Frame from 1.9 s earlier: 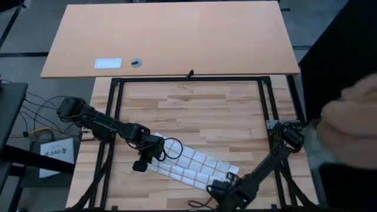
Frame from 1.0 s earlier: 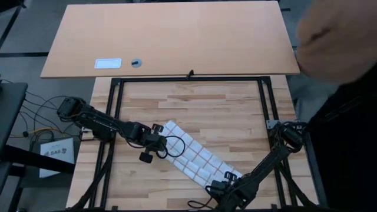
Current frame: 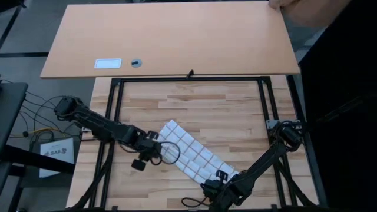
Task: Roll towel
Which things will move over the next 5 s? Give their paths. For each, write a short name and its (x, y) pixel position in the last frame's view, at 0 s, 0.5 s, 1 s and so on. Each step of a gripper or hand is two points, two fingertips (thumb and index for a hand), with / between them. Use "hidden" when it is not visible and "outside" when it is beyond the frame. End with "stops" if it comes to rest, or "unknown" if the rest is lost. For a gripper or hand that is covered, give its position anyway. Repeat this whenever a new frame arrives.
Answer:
white checkered towel: (199, 158) (199, 158) (200, 155) (201, 155) (198, 160) (197, 163) (196, 166) stops
hand on the left: (270, 5)/(274, 9) outside outside outside outside outside outside (285, 26)/(277, 25) (284, 23)/(278, 22) stops
hand on the right: outside outside outside (294, 19)/(297, 23) (281, 30)/(284, 35) (288, 40)/(292, 45) (302, 50)/(305, 54) (315, 59)/(318, 64) (300, 42)/(301, 48) (292, 40)/(292, 46) (292, 44)/(291, 50)
robot's left gripper: (154, 153)/(152, 157) (168, 140)/(167, 143) (174, 128)/(173, 131) (167, 130)/(167, 133) (162, 135)/(162, 138) (149, 163)/(150, 167) (150, 168)/(150, 171) (154, 165)/(154, 169) (154, 168)/(154, 173) (155, 174)/(155, 174) (156, 175)/(156, 175)
robot's right gripper: (208, 196)/(210, 191) (209, 197)/(210, 192) (211, 196)/(213, 191) (213, 176)/(216, 172) (216, 178)/(219, 174) (218, 179)/(218, 175) (220, 174)/(219, 169) (222, 182)/(222, 177) (225, 182)/(225, 178) (222, 182)/(223, 178) (221, 167)/(222, 162)

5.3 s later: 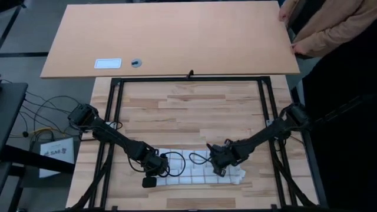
hand on the left: (285, 22)/(280, 21) (285, 22)/(280, 21) (285, 21)/(281, 20) (288, 27)/(283, 27) (294, 56)/(289, 54) (287, 65)/(282, 61) (299, 86)/(294, 81) (322, 117)/(316, 113) (350, 147)/(344, 144) outside outside
hand on the right: (292, 45)/(293, 50) (292, 43)/(293, 49) (292, 42)/(293, 50) (296, 51)/(298, 59) (323, 93)/(326, 99) (340, 126)/(344, 131) (345, 167)/(346, 172) (346, 184)/(346, 190) (343, 164)/(344, 170) outside outside
robot's left gripper: (157, 175)/(157, 175) (157, 171)/(157, 171) (164, 154)/(164, 154) (160, 145)/(160, 145) (160, 144)/(160, 150) (164, 158)/(163, 165) (165, 156)/(165, 162) (165, 156)/(165, 163) (165, 156)/(165, 163) (165, 155)/(164, 162) (175, 148)/(172, 154)
robot's right gripper: (219, 161)/(221, 157) (219, 168)/(220, 164) (221, 172)/(222, 168) (223, 175)/(224, 171) (224, 176)/(224, 172) (225, 187)/(226, 183) (225, 183)/(227, 179) (225, 183)/(227, 179) (225, 183)/(227, 179) (225, 184)/(227, 180) (221, 191)/(223, 187)

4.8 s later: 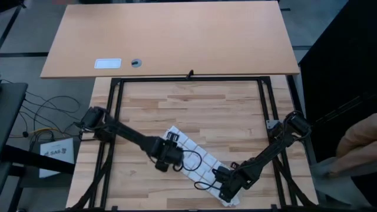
white checkered towel: (200, 165) (197, 166) (191, 164) (188, 163) (188, 163) (188, 163) (188, 163) (188, 163) (188, 163) (189, 164) (191, 181)
robot's left gripper: (174, 149)/(172, 154) (166, 150)/(165, 156) (157, 168)/(157, 175) (159, 157)/(159, 164) (151, 171)/(150, 179) (151, 182)/(151, 189) (153, 179)/(153, 185) (153, 171)/(154, 177) (154, 171)/(155, 177) (154, 174)/(154, 174) (153, 183)/(153, 183)
robot's right gripper: (223, 187)/(225, 183) (220, 189)/(222, 185) (222, 172)/(223, 168) (224, 169)/(225, 163) (216, 188)/(216, 178) (219, 184)/(220, 174) (218, 182)/(219, 172) (218, 182)/(219, 172) (218, 180)/(219, 171) (220, 180)/(220, 180) (221, 204)/(221, 203)

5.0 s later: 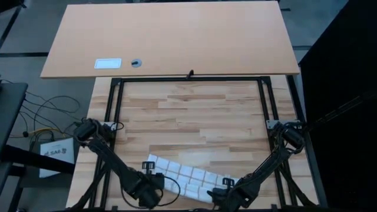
white checkered towel: (191, 181) (192, 182) (192, 183) (194, 182) (198, 178) (202, 174) (205, 173) (208, 172) (210, 171) (211, 171) (214, 172)
robot's left gripper: (153, 183)/(153, 183) (158, 180)/(158, 180) (161, 169)/(161, 169) (165, 163)/(165, 163) (171, 155)/(171, 155) (173, 153)/(173, 153) (176, 151)/(176, 151) (181, 147)/(181, 147) (184, 142)/(183, 143) (185, 138)/(182, 143) (190, 151)/(187, 156)
robot's right gripper: (221, 204)/(221, 203) outside outside outside (221, 207)/(221, 207) (229, 193)/(229, 193) (232, 190)/(232, 190) (232, 191)/(232, 191) stops

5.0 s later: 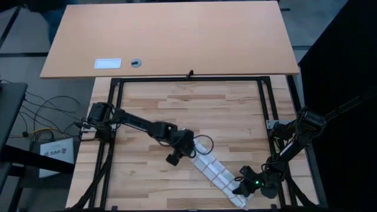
white checkered towel: (214, 172) (217, 173) (212, 171) (207, 172) (204, 172) (203, 171) (202, 170) (200, 169) (198, 167) (192, 153) (189, 140)
robot's left gripper: (190, 151)/(187, 156) (194, 140)/(192, 144) (188, 139)/(186, 144) (181, 146)/(180, 151) (178, 145)/(177, 149) (179, 145)/(177, 149) (178, 145)/(176, 150) (176, 144)/(175, 149) (172, 145)/(171, 150) (161, 138)/(162, 142) (157, 132)/(158, 137)
robot's right gripper: (233, 193)/(233, 193) (233, 193)/(233, 193) (232, 192)/(232, 192) (229, 190)/(229, 190) (232, 188)/(233, 184) (224, 203)/(226, 199) (241, 201)/(244, 197) (228, 198)/(230, 194) (233, 195)/(235, 191) (231, 170)/(233, 166) (228, 148)/(230, 144)

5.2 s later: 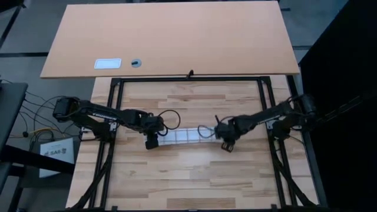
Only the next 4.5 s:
robot's left gripper: (157, 132)/(158, 136) (149, 133)/(150, 138) (152, 129)/(153, 134) (158, 123)/(158, 123) (159, 107)/(159, 107) (151, 114)/(151, 114) (154, 125)/(154, 125) (150, 125)/(150, 125) (148, 126)/(148, 126) (148, 128)/(148, 128)
robot's right gripper: (228, 140)/(230, 136) (228, 138)/(230, 134) (228, 139)/(230, 135) (212, 129)/(212, 129) (230, 99)/(230, 99) (242, 96)/(242, 96) (243, 102)/(243, 102) (243, 107)/(243, 107) (238, 111)/(238, 111) (237, 111)/(237, 111)

